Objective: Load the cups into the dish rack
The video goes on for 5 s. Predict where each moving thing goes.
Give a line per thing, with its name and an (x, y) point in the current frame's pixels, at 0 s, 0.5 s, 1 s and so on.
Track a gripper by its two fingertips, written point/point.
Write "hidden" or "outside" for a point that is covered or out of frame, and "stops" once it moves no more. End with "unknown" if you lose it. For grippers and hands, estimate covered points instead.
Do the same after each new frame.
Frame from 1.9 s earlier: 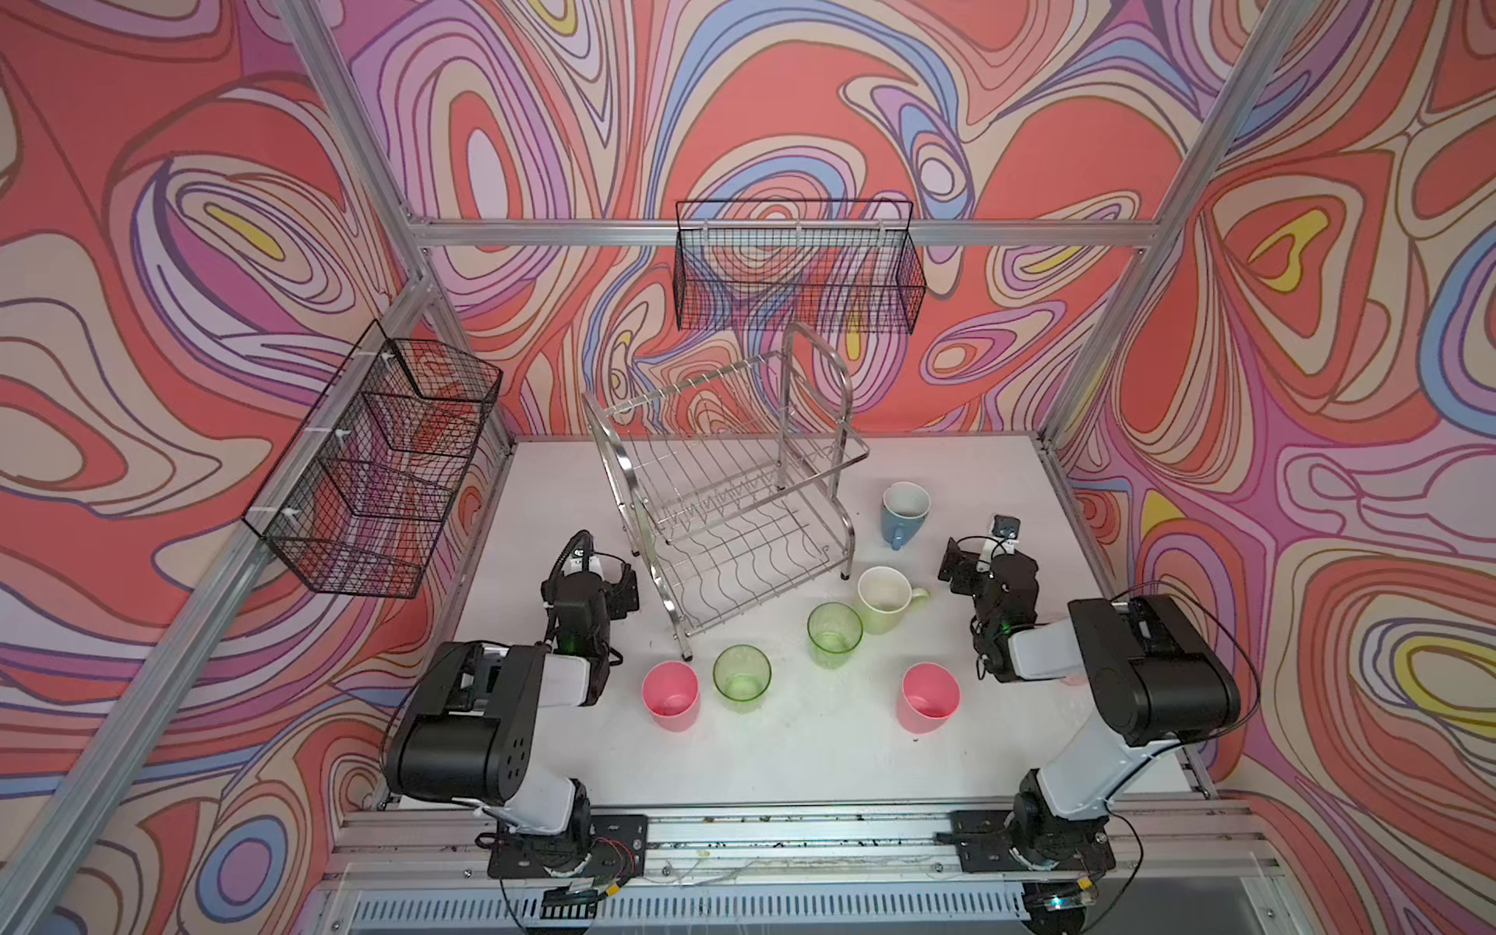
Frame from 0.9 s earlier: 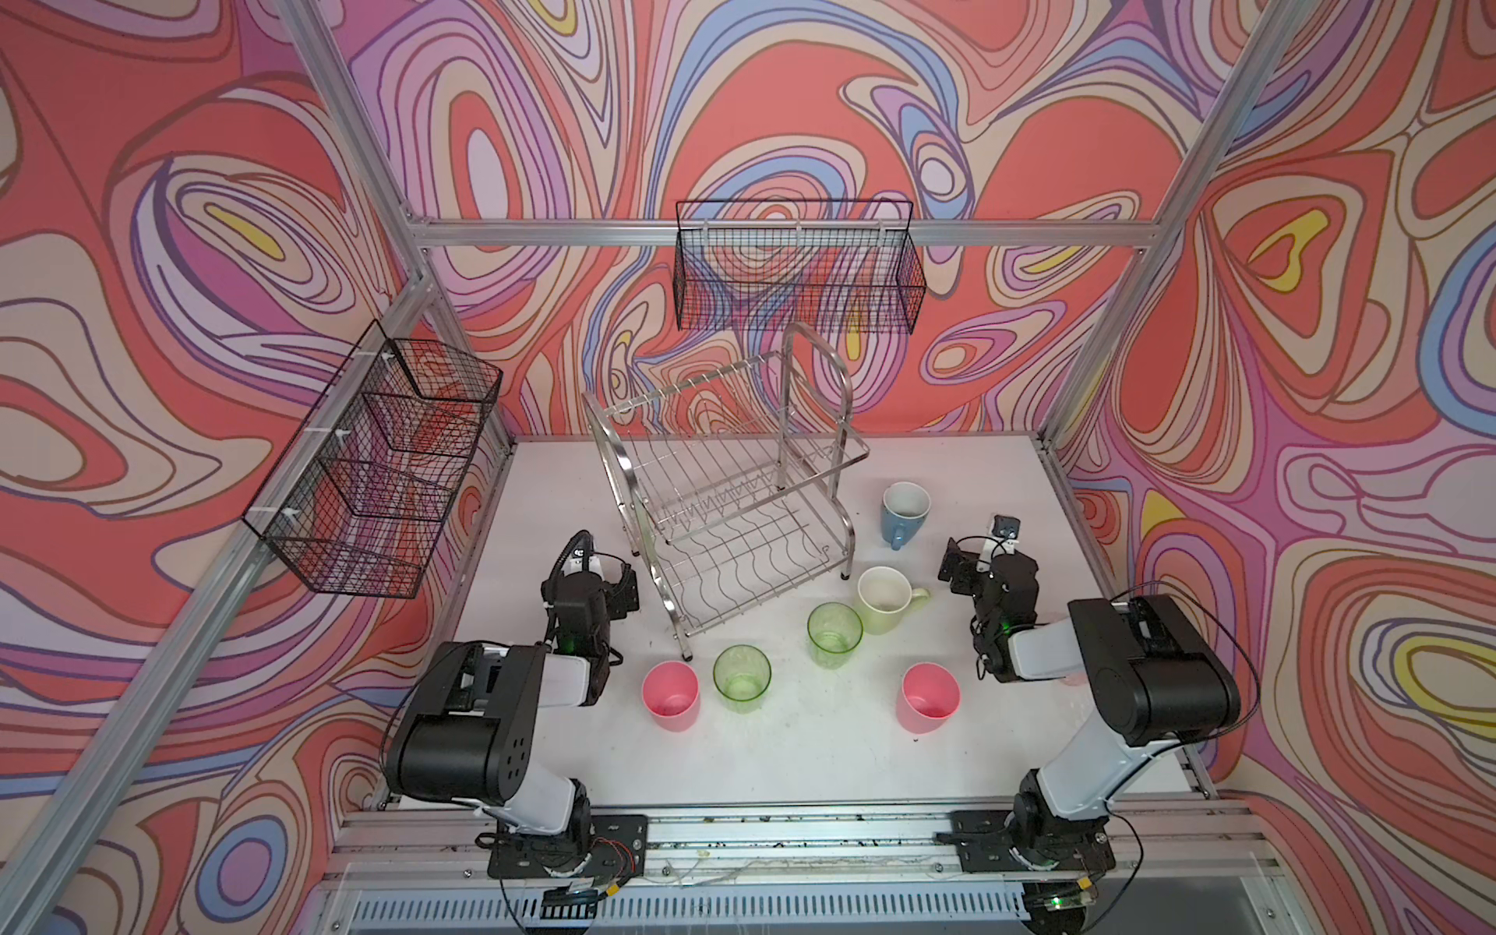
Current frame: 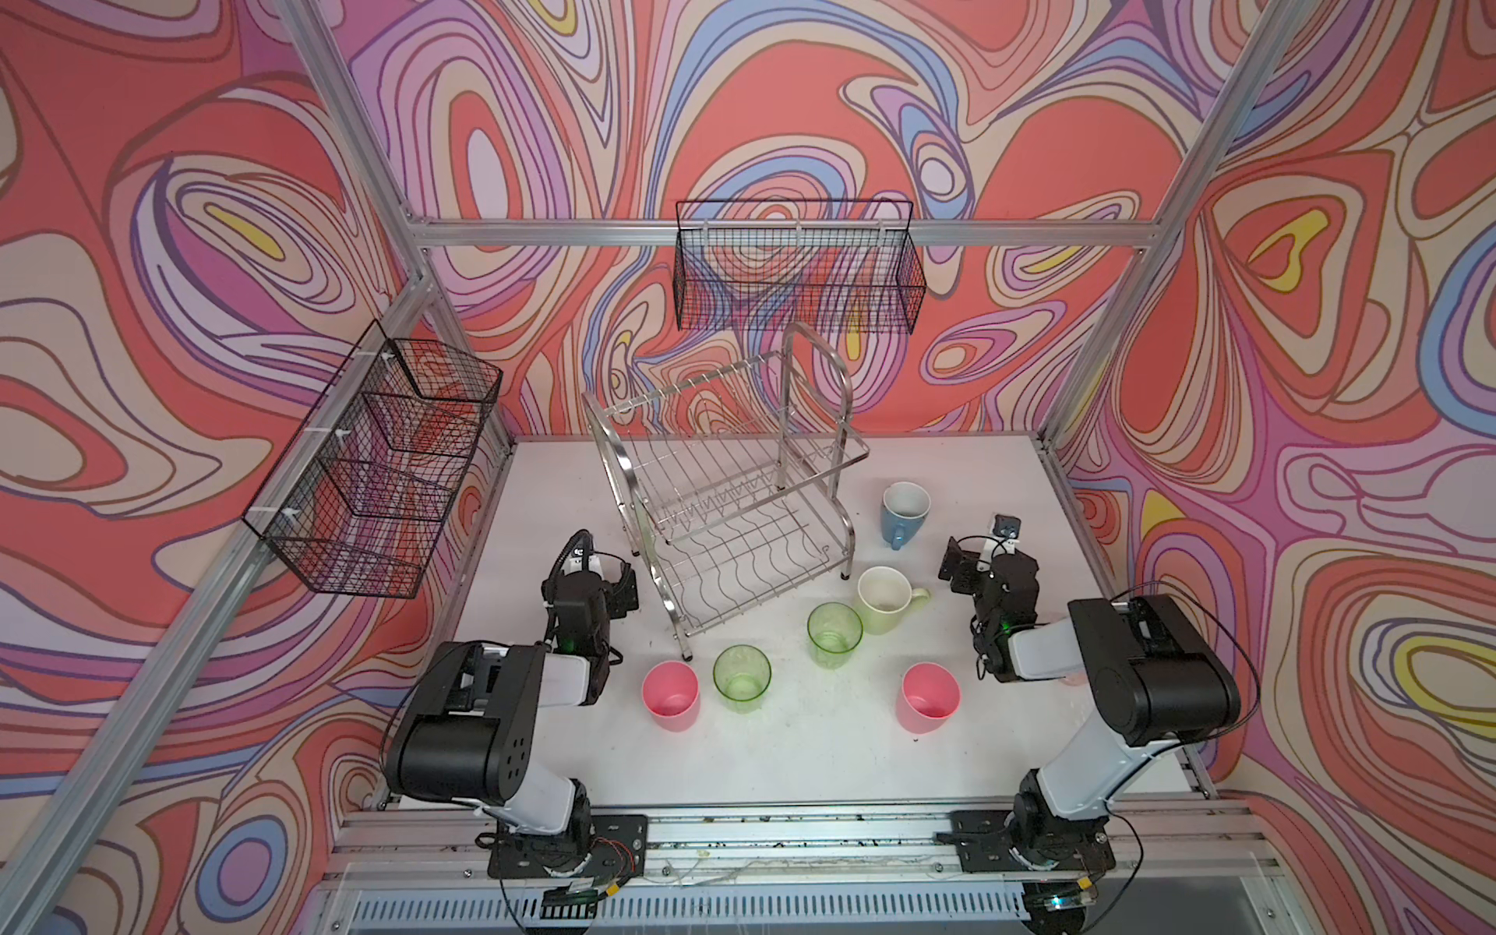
robot's left gripper: (565, 572)/(621, 566) (568, 568)/(625, 563) (539, 565)/(598, 550) (520, 579)/(576, 552) (531, 611)/(578, 576) (581, 617)/(621, 582) (584, 652)/(622, 618) (597, 680)/(631, 649) (604, 703)/(638, 677) (619, 715)/(650, 695) (631, 707)/(657, 691)
robot's right gripper: (951, 540)/(1004, 549) (953, 543)/(1007, 551) (964, 531)/(1019, 542) (965, 516)/(1020, 530) (938, 514)/(985, 526) (920, 521)/(961, 531) (911, 525)/(953, 535) (919, 542)/(959, 552) (912, 543)/(952, 553) (907, 544)/(946, 554) (904, 549)/(940, 558)

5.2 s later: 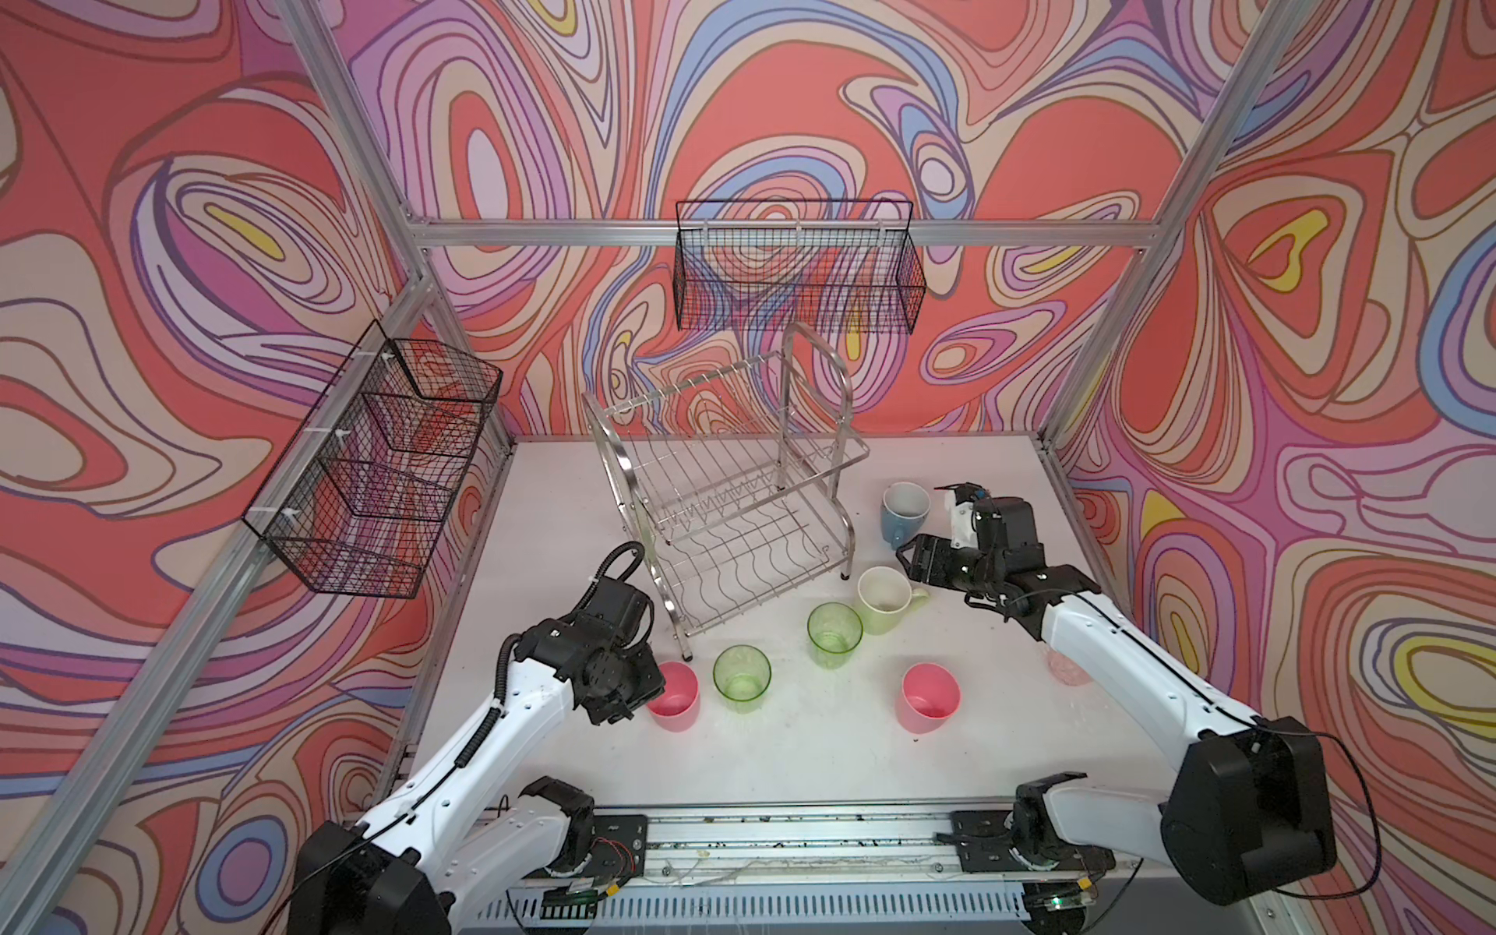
pink plastic cup: (671, 694) (670, 690) (669, 686) (673, 676) (691, 660) (756, 641) (822, 619) (883, 581) (913, 533) (927, 510) (948, 500)
robot's left gripper: (635, 702)/(657, 688) (640, 698)/(649, 693) (637, 694)/(640, 693) (639, 688)/(641, 687) (651, 667)/(654, 666) (728, 645)/(731, 646) (784, 607)/(786, 608) (851, 568)/(853, 569) (878, 519)/(881, 520) (896, 486)/(899, 487) (915, 488)/(917, 489)
robot's right gripper: (898, 552)/(934, 560) (896, 554)/(932, 561) (893, 557)/(929, 564) (896, 557)/(932, 564) (898, 550)/(935, 558) (897, 555)/(932, 565) (915, 527)/(944, 549) (970, 497)/(977, 531) (985, 477)/(975, 517) (991, 471)/(972, 518) (1000, 458)/(973, 507)

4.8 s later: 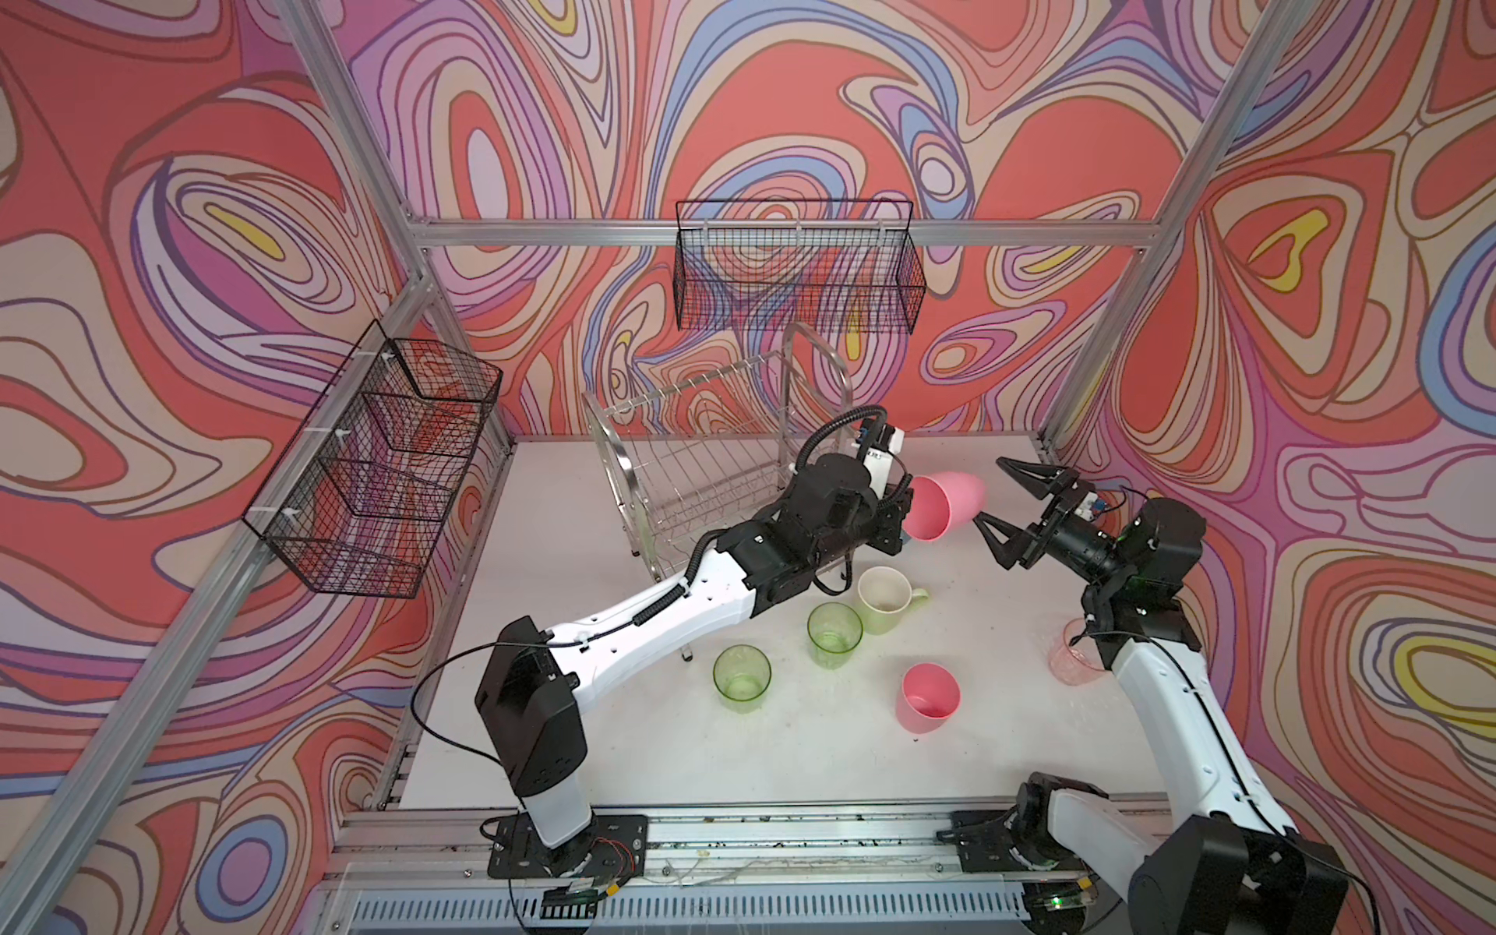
pink plastic cup: (942, 503) (960, 499) (975, 503) (987, 504) (995, 510) (1000, 511) (999, 506) (977, 491) (949, 475) (857, 450) (811, 410)
robot's left gripper: (909, 492)/(912, 493) (928, 488)/(931, 489) (945, 493)/(947, 494) (958, 494)/(960, 495) (968, 501)/(970, 502) (964, 501)/(975, 504) (932, 507)/(967, 519) (856, 553)/(900, 571) (782, 619)/(826, 648) (722, 638)/(765, 677) (679, 638)/(724, 678)
robot's right gripper: (999, 460)/(972, 509) (1000, 459)/(973, 508) (996, 464)/(972, 513) (995, 467)/(975, 514) (996, 468)/(979, 513) (997, 473)/(983, 513) (1014, 465)/(1009, 504) (1035, 447)/(1048, 477) (926, 442)/(957, 453) (822, 426)/(868, 417) (772, 398)/(819, 382)

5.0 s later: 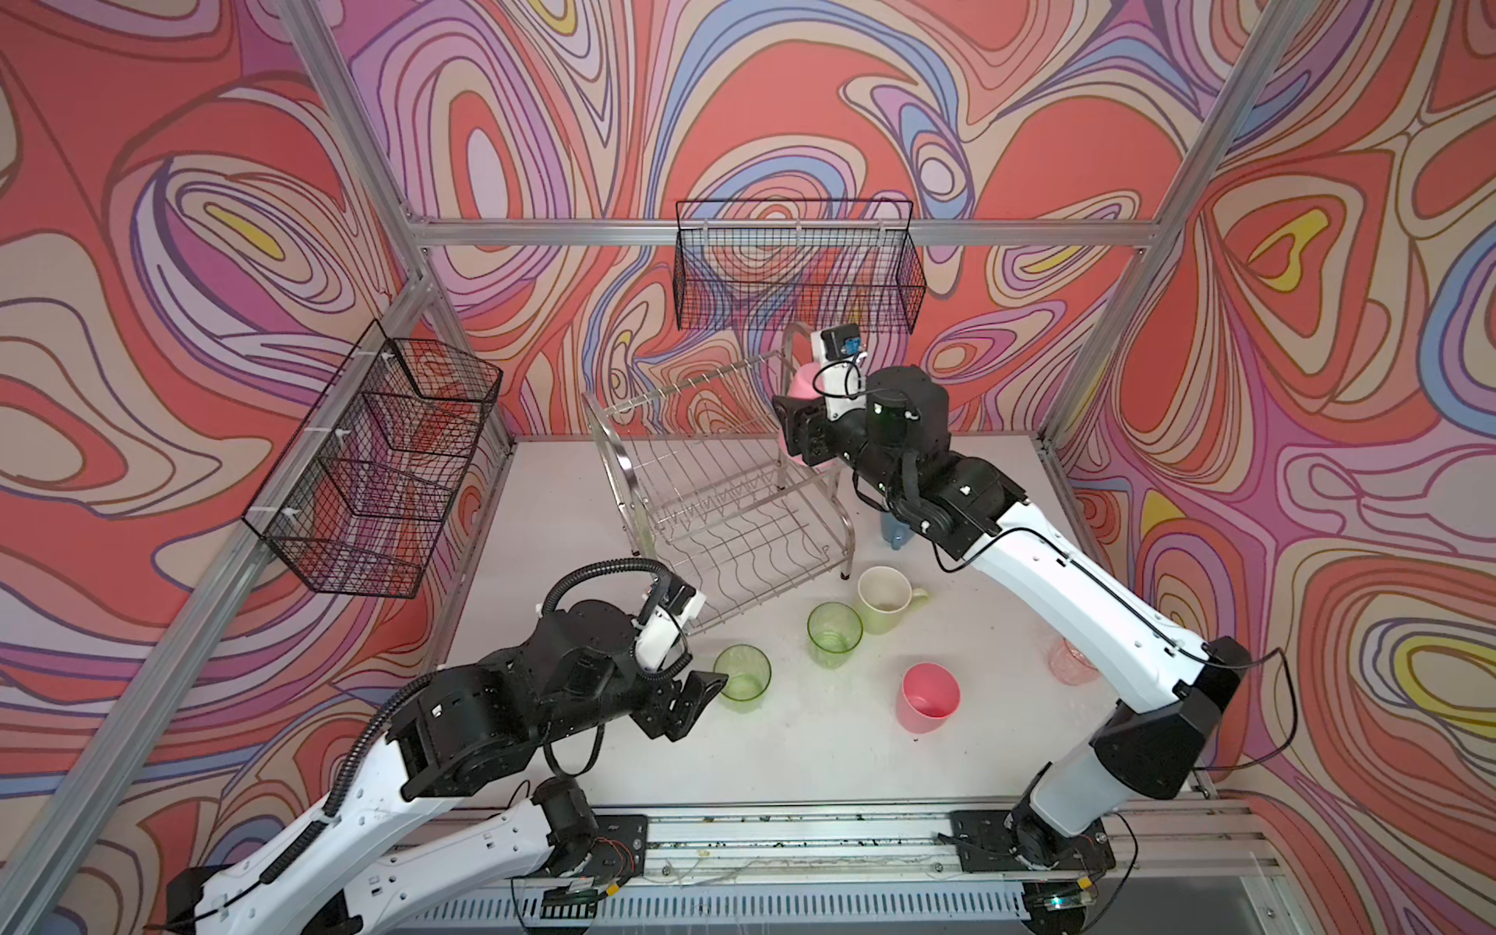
pink plastic cup: (813, 411) (778, 397) stops
robot's left gripper: (682, 639)/(726, 679) (685, 607)/(728, 653) (681, 545)/(727, 586) (681, 496)/(725, 532) stops
robot's right gripper: (776, 400)/(822, 383) (741, 385)/(785, 366) (735, 388)/(778, 368) (740, 381)/(782, 363) (734, 392)/(774, 374) (736, 393)/(775, 375) (744, 387)/(784, 370) (739, 391)/(785, 371) (737, 395)/(791, 372) (744, 381)/(800, 358) (755, 361)/(813, 340)

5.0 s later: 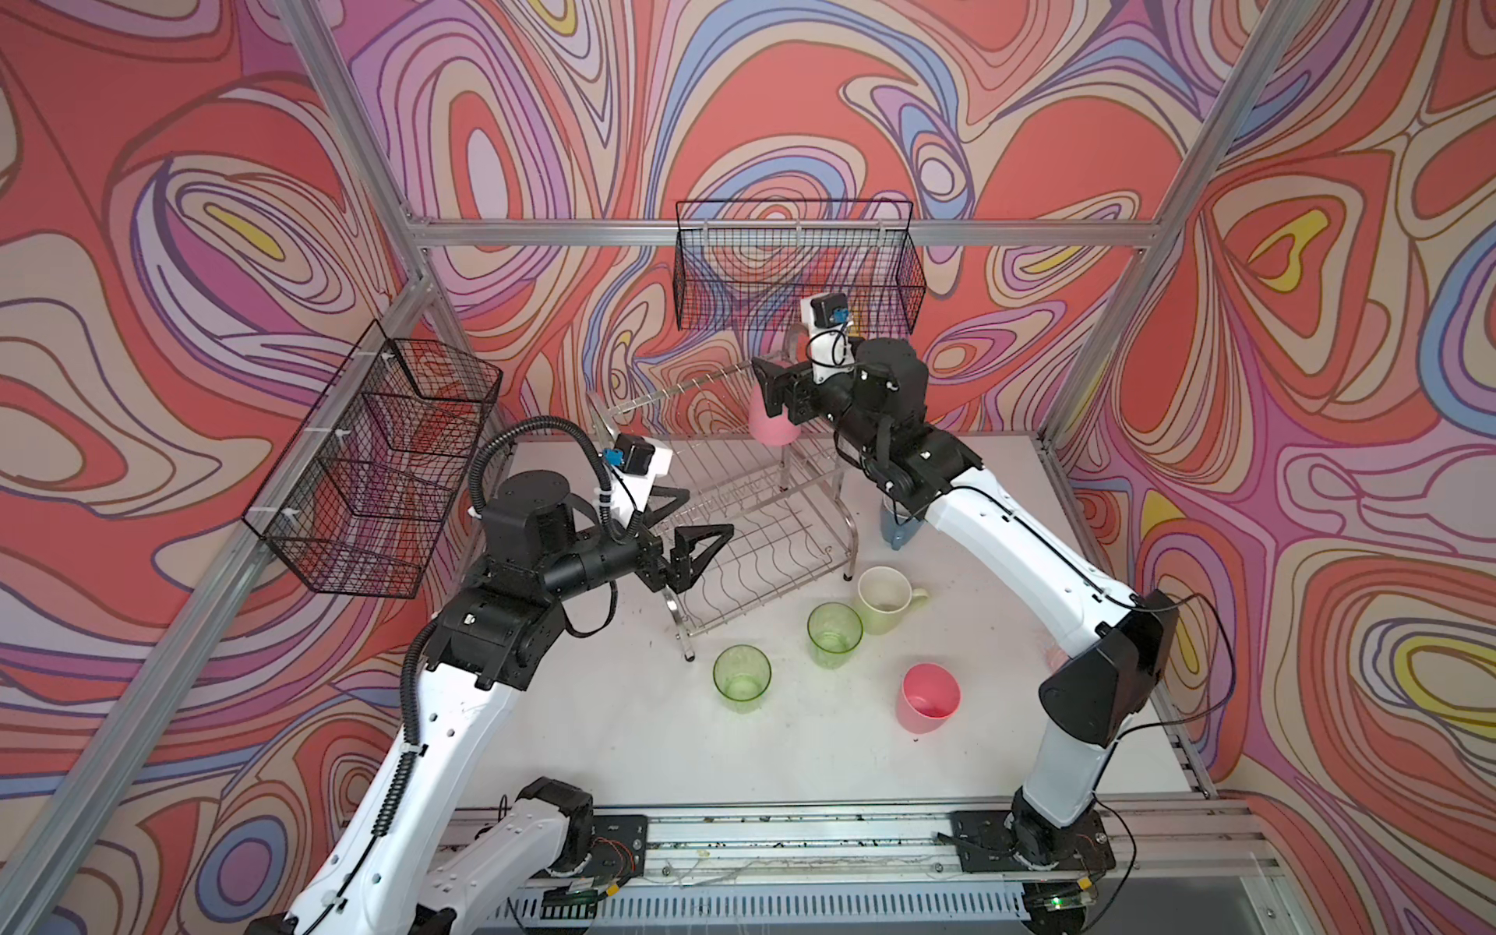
robot's left gripper: (690, 496)/(731, 530) (690, 495)/(731, 528) (697, 497)/(737, 529) (726, 513)/(766, 550) (754, 536)/(794, 580) (783, 572)/(825, 620) (801, 590)/(840, 643) stops
robot's right gripper: (755, 361)/(813, 340) (807, 372)/(866, 358) (925, 404)/(984, 411) (955, 470)/(1006, 486) (941, 513)/(986, 528) (922, 544)/(961, 553) (904, 554)/(935, 553) (886, 567)/(907, 561) stops

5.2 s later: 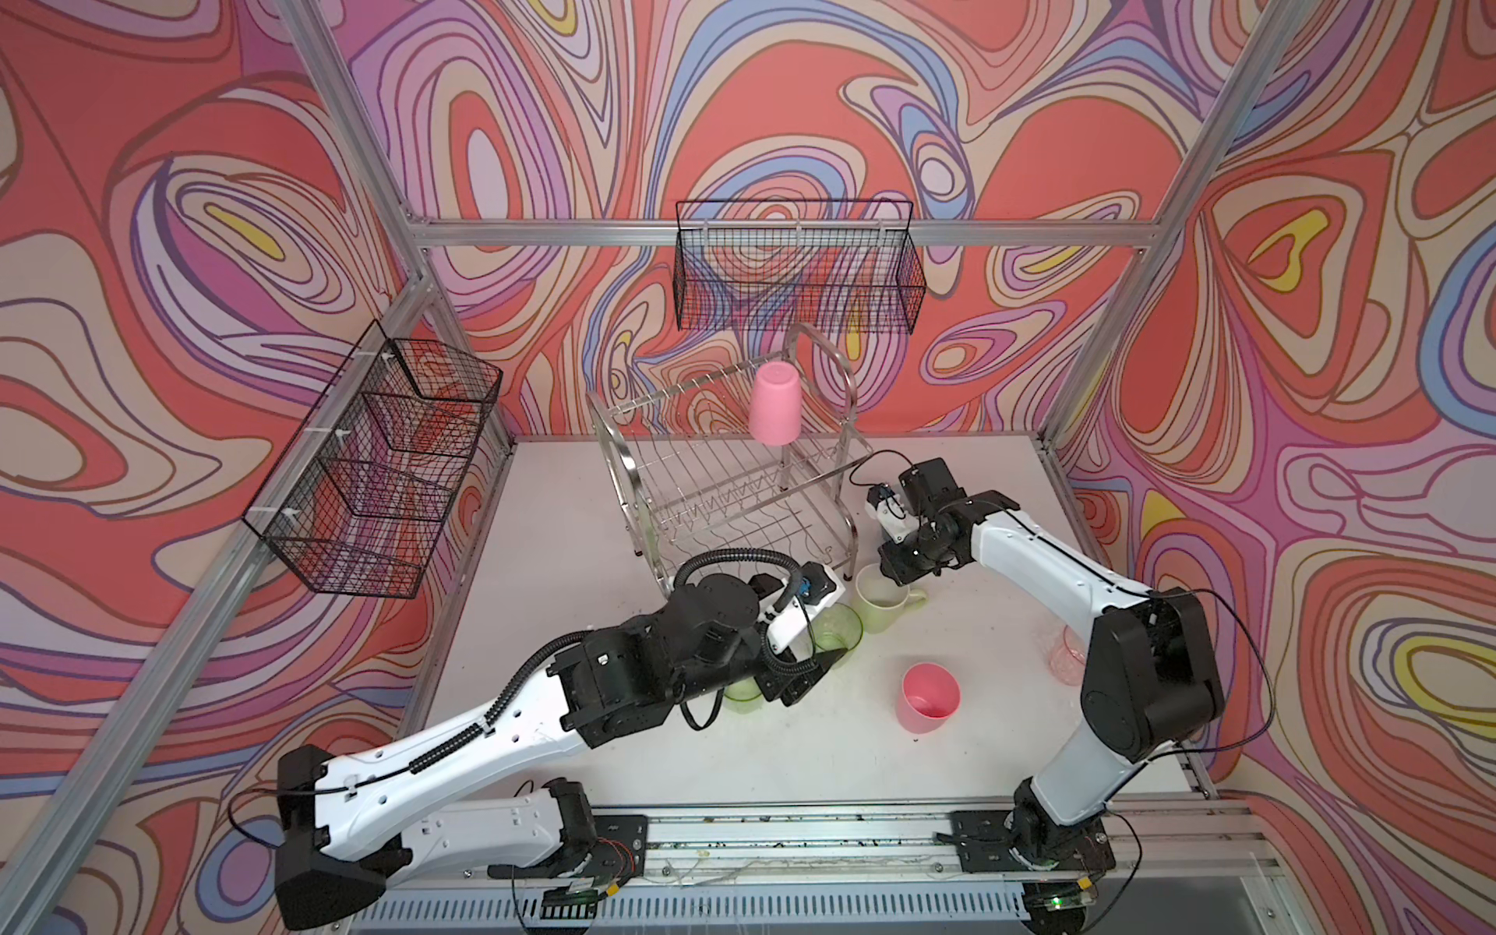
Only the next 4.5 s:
robot's right gripper: (884, 571)/(895, 565) (886, 571)/(890, 569) (900, 582)/(901, 582) (926, 584)/(927, 584) (934, 600)/(935, 600) (924, 589)/(941, 595) (918, 569)/(938, 572) (932, 572)/(950, 572) (925, 584)/(937, 583) (928, 587)/(931, 586)

